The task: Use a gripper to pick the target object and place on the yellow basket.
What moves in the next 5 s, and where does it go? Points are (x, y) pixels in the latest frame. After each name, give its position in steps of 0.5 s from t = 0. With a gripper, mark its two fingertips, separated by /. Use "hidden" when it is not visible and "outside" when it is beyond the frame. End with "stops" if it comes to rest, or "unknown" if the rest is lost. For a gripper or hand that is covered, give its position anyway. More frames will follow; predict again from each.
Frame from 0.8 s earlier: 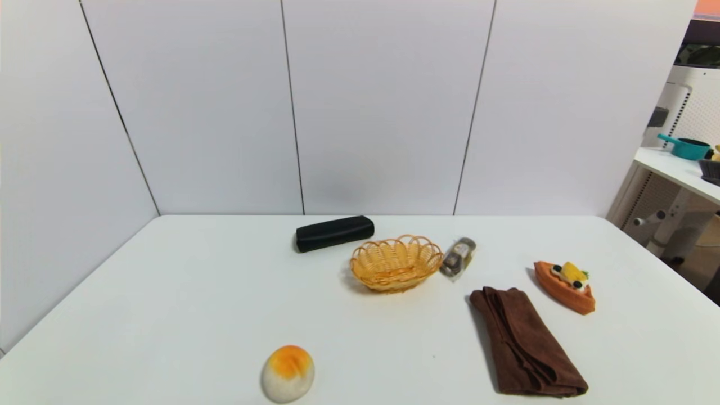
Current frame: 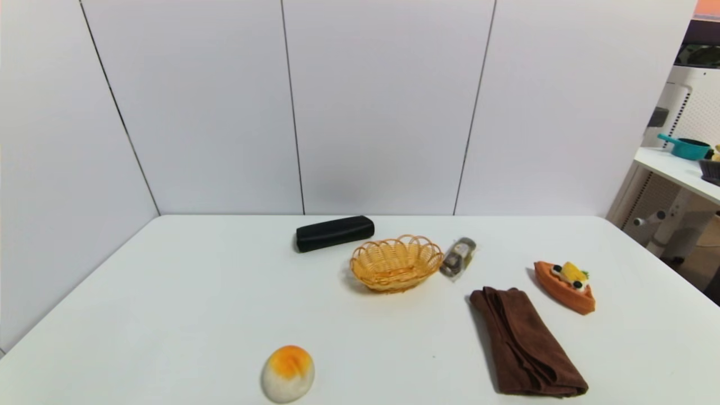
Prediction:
robot's right gripper: outside outside (589, 62)/(639, 64) (498, 208)/(554, 199) (499, 302)/(564, 299) (494, 319)/(561, 321) (489, 327)/(553, 328) (483, 329)/(545, 330) (483, 333)/(545, 334) (482, 323)/(545, 325) (499, 324)/(534, 325)

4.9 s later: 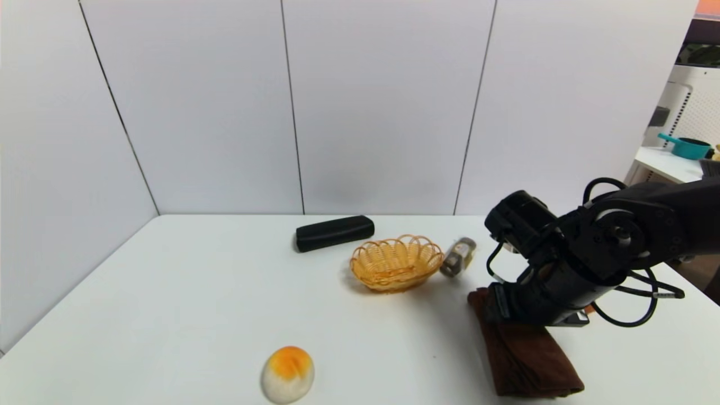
brown folded cloth: (523, 343) (526, 341) (511, 316) (469, 257) (425, 225) (389, 248) (386, 240) (387, 249) stops
robot's right gripper: (493, 321)/(537, 322) (512, 331)/(520, 331) (508, 297)/(515, 297) (472, 204)/(479, 205) (420, 207)/(428, 211) (395, 221)/(400, 226) (397, 218)/(401, 223) (394, 218)/(412, 237) (398, 206)/(429, 237) (406, 121)/(459, 154) (545, 101)/(586, 102)

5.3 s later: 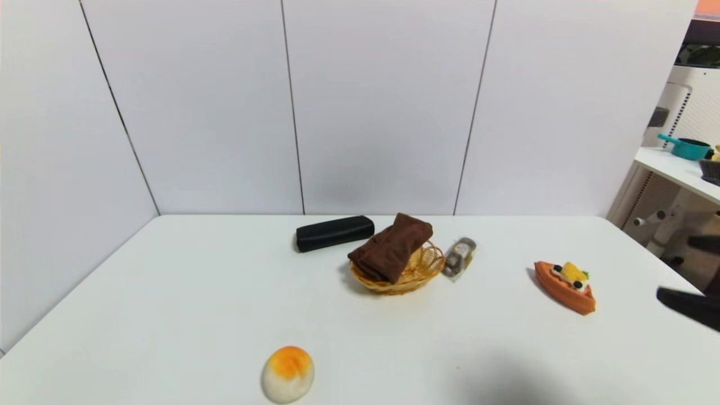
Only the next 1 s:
robot's right gripper: (669, 276)/(699, 228) outside outside

